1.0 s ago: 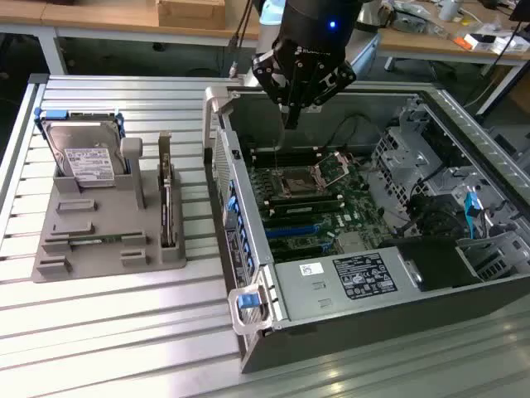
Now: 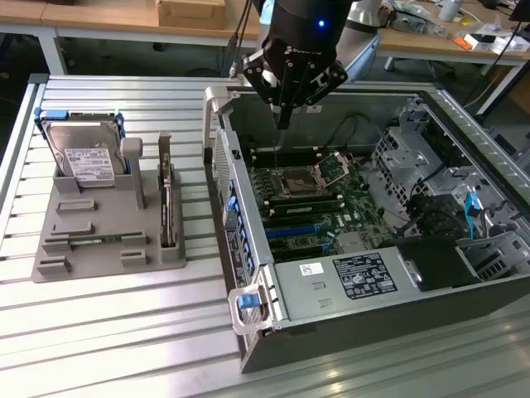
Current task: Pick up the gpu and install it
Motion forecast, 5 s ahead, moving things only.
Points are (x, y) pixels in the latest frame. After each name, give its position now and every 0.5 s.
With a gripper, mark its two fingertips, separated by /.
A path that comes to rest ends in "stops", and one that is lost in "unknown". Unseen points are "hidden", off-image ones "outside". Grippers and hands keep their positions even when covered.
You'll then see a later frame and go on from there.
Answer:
black two-finger gripper: (280, 129)/(286, 129) (278, 129)/(284, 129) (276, 129)/(282, 129) (274, 129)/(280, 129) (272, 129)/(278, 129) (270, 129)/(276, 129) (268, 129)/(274, 129) (266, 129)/(272, 129) (265, 129)/(270, 129) (262, 129)/(267, 129) (258, 129)/(264, 129)

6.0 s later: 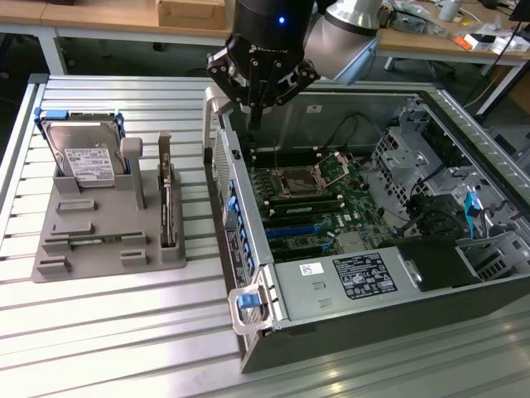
black two-finger gripper: (251, 129)/(257, 129) (248, 130)/(254, 130) (245, 130)/(250, 130) (241, 130)/(247, 130) (237, 130)/(243, 130) (231, 130)/(238, 130) (226, 130)/(233, 130) (221, 130)/(228, 130) (216, 130)/(223, 130) (207, 131)/(213, 131) (197, 131)/(204, 131)

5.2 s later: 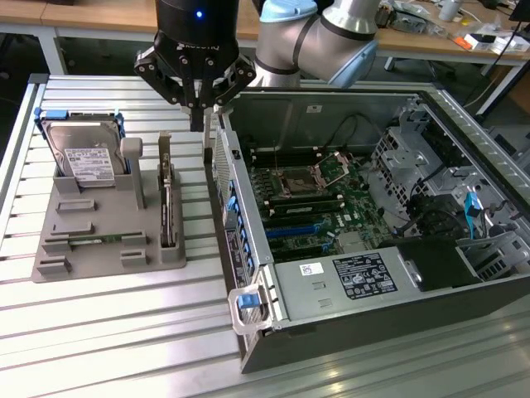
black two-finger gripper: (194, 131)/(200, 131) (189, 131)/(205, 131) (184, 131)/(210, 131) (179, 134)/(206, 134) (174, 136)/(203, 136) (169, 139)/(199, 139) (165, 141)/(195, 141) (162, 143)/(192, 143) (156, 145)/(187, 145) (152, 147)/(182, 147) (147, 148)/(178, 148)

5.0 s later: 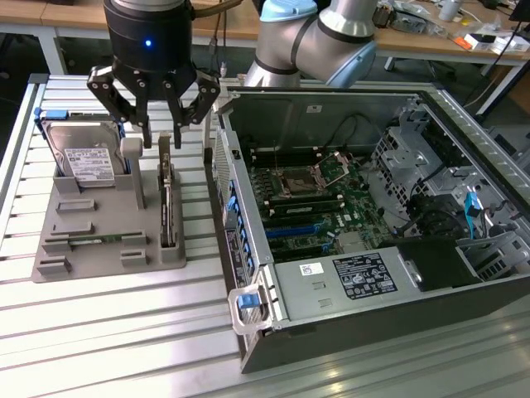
black two-finger gripper: (147, 148)/(178, 148) (143, 149)/(174, 149) (139, 150)/(169, 150) (135, 152)/(165, 152) (133, 154)/(162, 154) (133, 159)/(162, 158) (134, 162)/(163, 162) (134, 165)/(163, 164) (135, 168)/(163, 167) (136, 170)/(163, 169) (136, 172)/(163, 171)

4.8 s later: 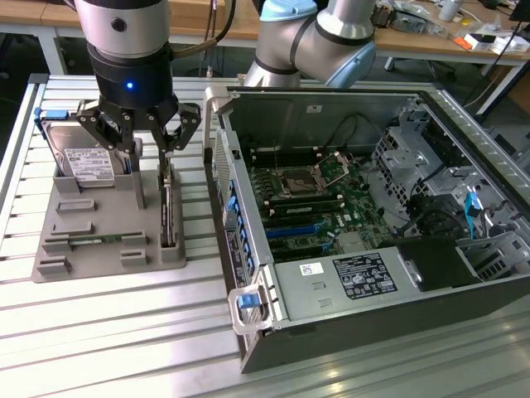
black two-finger gripper: (136, 172)/(163, 171) (136, 173)/(163, 172) (136, 177)/(164, 176) (138, 180)/(165, 179) (142, 181)/(168, 180) (145, 185)/(171, 184) (147, 190)/(173, 189) (150, 195)/(176, 194) (156, 200)/(181, 199) stops

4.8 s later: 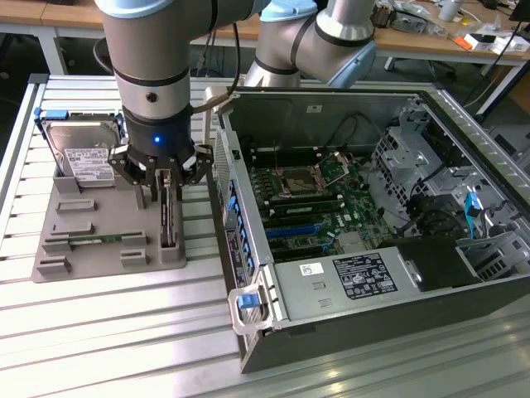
graphics card: (167, 197) (167, 197) (167, 197) (167, 197) (167, 197) (167, 197) (167, 195) (166, 190) (166, 186) (165, 181) (164, 176)
black two-finger gripper: (155, 201)/(180, 201) (153, 204)/(178, 203) (156, 204)/(175, 204) (158, 205)/(174, 204) (158, 205)/(174, 204) (158, 204)/(174, 203) (158, 201)/(174, 200) (157, 196)/(173, 196) (157, 192)/(173, 191) (156, 187)/(172, 186) (155, 182)/(172, 181)

